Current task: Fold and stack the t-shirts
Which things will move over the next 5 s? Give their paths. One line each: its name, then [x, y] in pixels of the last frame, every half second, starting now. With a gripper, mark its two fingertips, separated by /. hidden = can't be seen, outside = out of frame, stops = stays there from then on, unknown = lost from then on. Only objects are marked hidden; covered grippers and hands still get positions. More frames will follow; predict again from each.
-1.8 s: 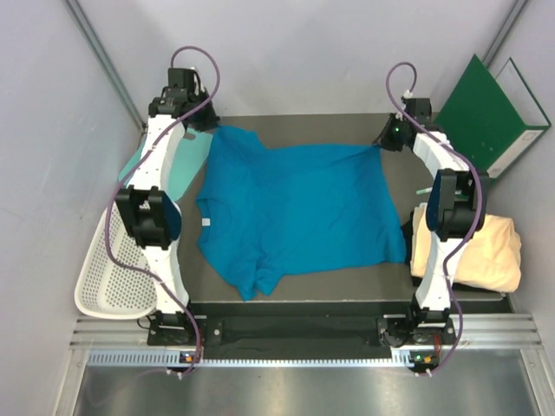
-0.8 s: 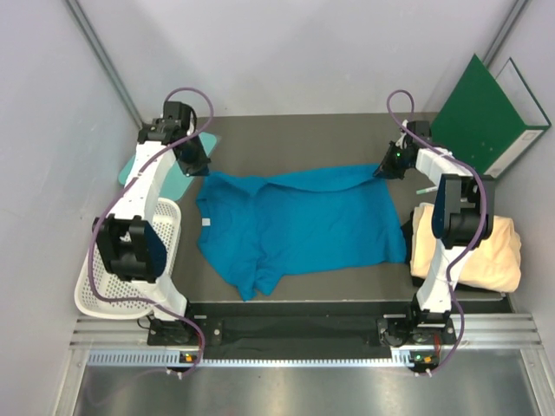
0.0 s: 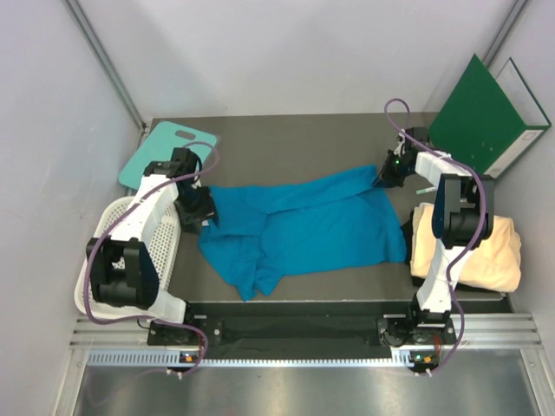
blue t-shirt: [295, 227] [295, 227] [295, 227] [295, 227] [295, 227] [289, 214] [286, 200] stops
robot's left gripper: [200, 234]/[218, 226] [190, 209]/[219, 199] [196, 196]/[223, 189] [196, 200]/[222, 195] [209, 196]/[209, 196] [211, 179]/[211, 179] [218, 148]/[221, 148] [200, 159]/[225, 148] [199, 230]/[225, 217] [198, 253]/[226, 243] [203, 265]/[231, 257]
robot's right gripper: [374, 185]/[374, 185] [376, 189]/[376, 189] [371, 191]/[387, 199] [370, 179]/[391, 188] [370, 181]/[370, 181] [364, 169]/[364, 169] [363, 158]/[365, 159] [372, 156]/[396, 167] [375, 210]/[398, 220] [379, 219]/[392, 224] [378, 217]/[378, 217]

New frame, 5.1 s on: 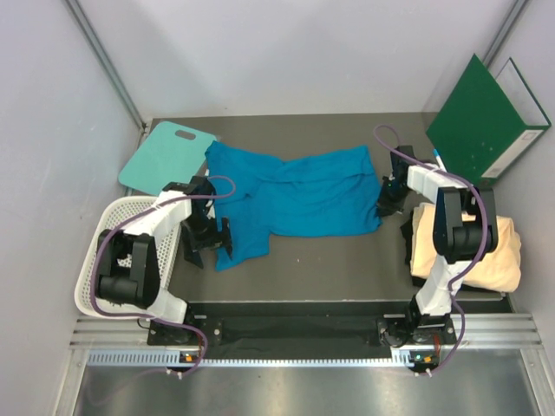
blue t-shirt: [285, 198] [284, 198] [284, 198] [285, 190] [285, 184] [285, 181] [284, 179] [287, 188] [288, 193] [285, 186] [284, 181]
robot's left gripper: [204, 267]/[232, 259] [210, 272]/[227, 268] [219, 267]/[219, 267] [221, 224]/[221, 224] [224, 195]/[224, 195] [220, 179]/[220, 179] [220, 200]/[220, 200] [216, 222]/[216, 222] [216, 234]/[216, 234] [222, 206]/[222, 206] [223, 190]/[223, 190]
robot's right gripper: [378, 216]/[378, 216] [375, 215]/[375, 215] [373, 213]/[373, 213] [370, 205]/[370, 205] [366, 187]/[366, 187] [368, 183]/[368, 183] [374, 181]/[374, 181] [376, 206]/[376, 206] [377, 215]/[377, 216] [370, 193]/[371, 193] [363, 183]/[364, 184]

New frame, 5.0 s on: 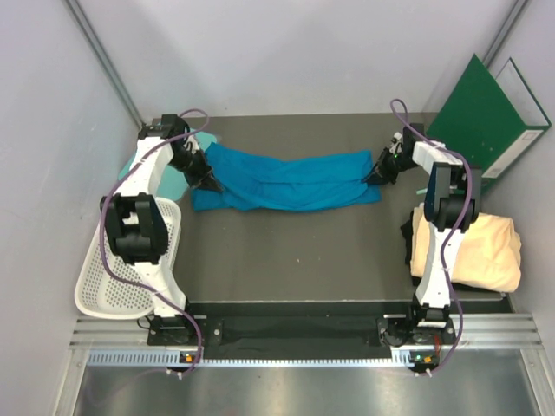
robot's left gripper: [222, 190]/[222, 190] [231, 159]/[232, 158] [223, 166]/[239, 147] [222, 190]/[237, 176] [228, 186]/[238, 176] [235, 181]/[235, 181] [237, 159]/[237, 159] [246, 153]/[251, 132] [239, 144]/[246, 124] [219, 178]/[237, 161] [215, 195]/[235, 180]
robot's right gripper: [363, 183]/[364, 184] [351, 169]/[365, 185] [357, 171]/[374, 188] [357, 172]/[374, 189] [357, 173]/[374, 189] [357, 172]/[374, 189] [357, 173]/[374, 189] [357, 174]/[374, 191] [355, 171]/[371, 189] [366, 190]/[381, 202] [356, 187]/[362, 195]

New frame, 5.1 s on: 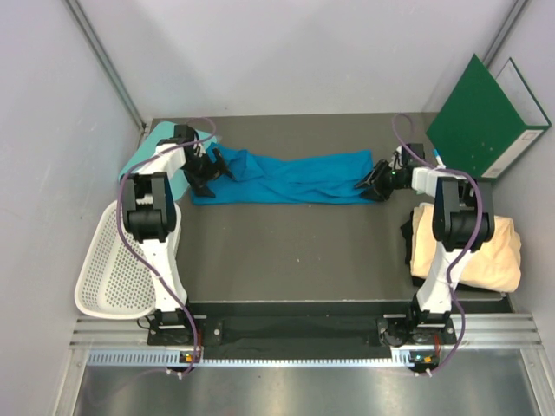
robot's right gripper: [354, 188]/[360, 195] [361, 155]/[363, 157] [357, 159]/[376, 176] [375, 175]/[383, 179] [372, 186]/[379, 190] [370, 193]/[372, 194] [371, 199]/[371, 199] [377, 211]/[377, 211] [384, 211]/[384, 211] [380, 200]/[404, 211] [381, 197]/[405, 209]

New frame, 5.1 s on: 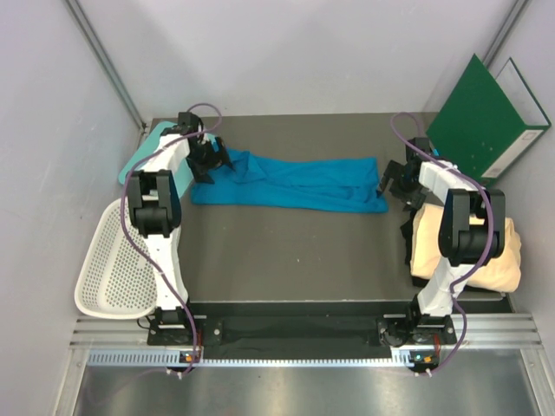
blue t-shirt: [289, 182] [289, 182] [292, 182] [293, 182] [292, 181] [292, 181] [292, 181] [295, 194] [301, 207] stops
robot's left gripper: [214, 182]/[234, 170] [223, 178]/[233, 172] [238, 174]/[238, 174] [238, 161]/[242, 158] [212, 179]/[236, 169] [194, 203]/[219, 194] [195, 204]/[220, 194] [203, 185]/[227, 175] [232, 158]/[251, 145] [218, 162]/[240, 150] [208, 175]/[232, 164]
robot's right gripper: [380, 197]/[404, 209] [380, 197]/[404, 209] [379, 200]/[403, 213] [377, 201]/[401, 214] [377, 201]/[401, 213] [377, 196]/[400, 208] [373, 183]/[377, 185] [370, 221]/[370, 221] [338, 261]/[368, 267] [309, 183]/[336, 185] [293, 170]/[315, 172]

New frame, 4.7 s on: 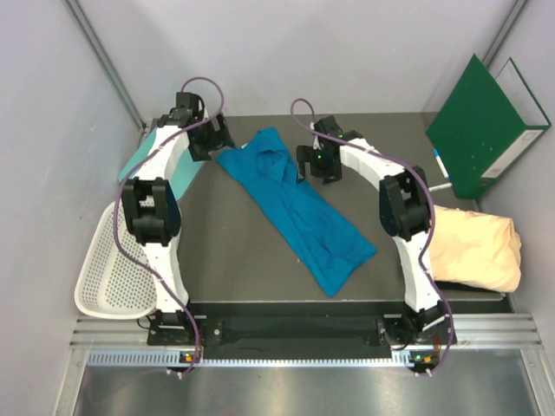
blue t-shirt: [303, 211] [303, 211] [303, 211] [319, 201] [324, 200] [326, 199] [326, 199] [320, 202] [312, 206] [306, 209] [306, 209]
robot's left gripper: [212, 159]/[235, 147] [208, 180]/[232, 170] [209, 193]/[234, 182] [246, 209]/[270, 202] [280, 246]/[301, 238] [297, 281]/[314, 276] [313, 282]/[313, 282] [289, 287]/[289, 287] [249, 289]/[280, 288] [237, 259]/[269, 256] [230, 258]/[262, 252]
robot's right gripper: [299, 182]/[324, 182] [289, 166]/[308, 169] [285, 169]/[285, 169] [317, 158]/[317, 158] [340, 161]/[362, 174] [376, 169]/[398, 185] [374, 195]/[395, 209] [370, 213]/[393, 225] [337, 216]/[362, 221] [315, 259]/[319, 259] [290, 250]/[298, 250]

